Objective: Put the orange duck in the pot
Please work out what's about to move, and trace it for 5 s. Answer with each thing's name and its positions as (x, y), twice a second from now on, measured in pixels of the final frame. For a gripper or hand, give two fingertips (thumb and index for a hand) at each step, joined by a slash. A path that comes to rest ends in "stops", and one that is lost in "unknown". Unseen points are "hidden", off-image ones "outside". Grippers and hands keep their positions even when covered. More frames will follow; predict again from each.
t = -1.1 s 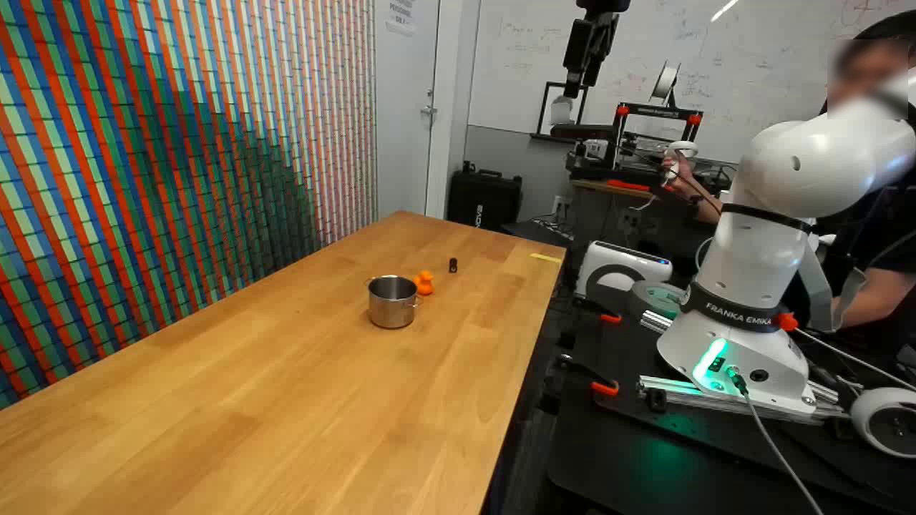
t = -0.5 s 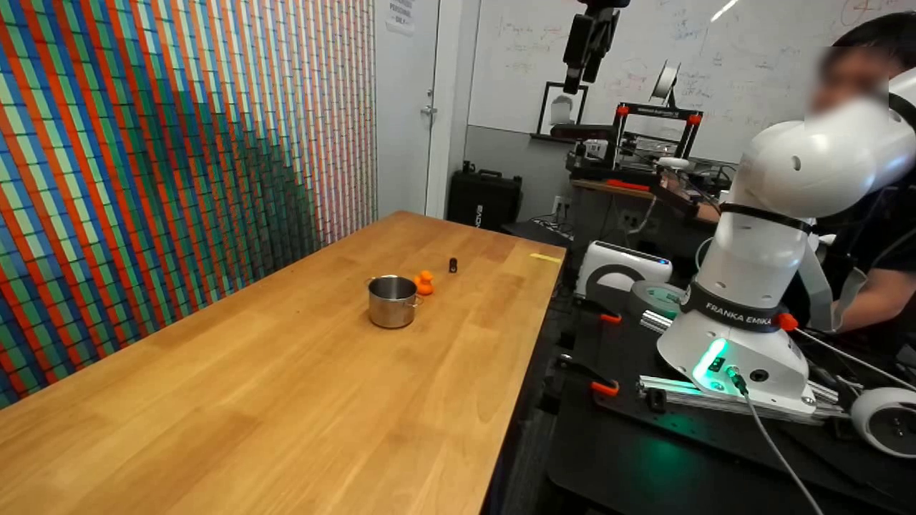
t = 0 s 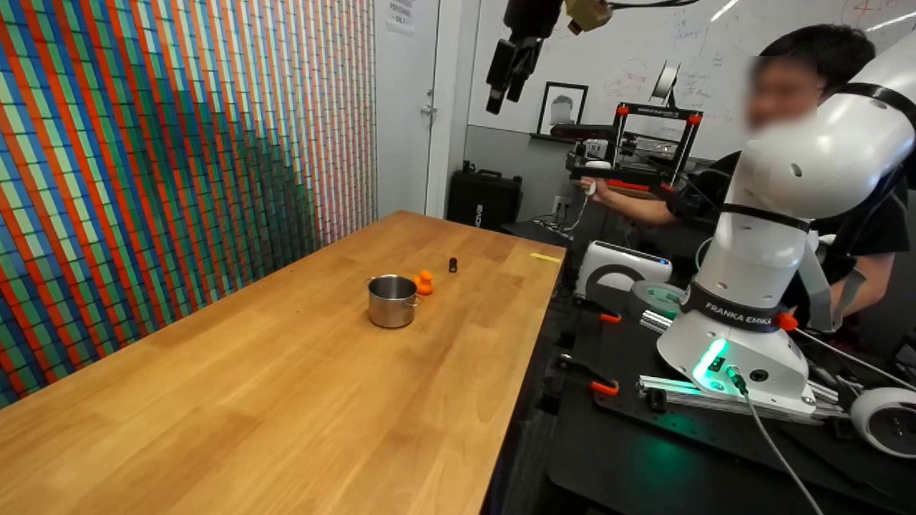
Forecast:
orange duck: (425, 283) (425, 283) (425, 283) (425, 283) (425, 283) (426, 283) (428, 281) (425, 276) (412, 264) (400, 252) (393, 255)
human hand: (590, 175)/(575, 183) (571, 203)/(559, 210) (567, 222)/(556, 229) (555, 234)/(544, 241) (556, 241)/(546, 248) (561, 246)/(551, 253) (564, 245)/(554, 252) (566, 242)/(556, 249) (568, 232)/(557, 240) (570, 223)/(558, 231) (574, 212)/(561, 221)
gripper: (512, 99)/(493, 111) (464, 171)/(444, 185) (461, 213)/(441, 230) (455, 237)/(436, 255) (439, 249)/(418, 269) (440, 262)/(418, 282) (441, 271)/(423, 286) (437, 278)/(426, 286) (426, 255)/(414, 262) (402, 228)/(388, 234) (404, 252)/(391, 260)

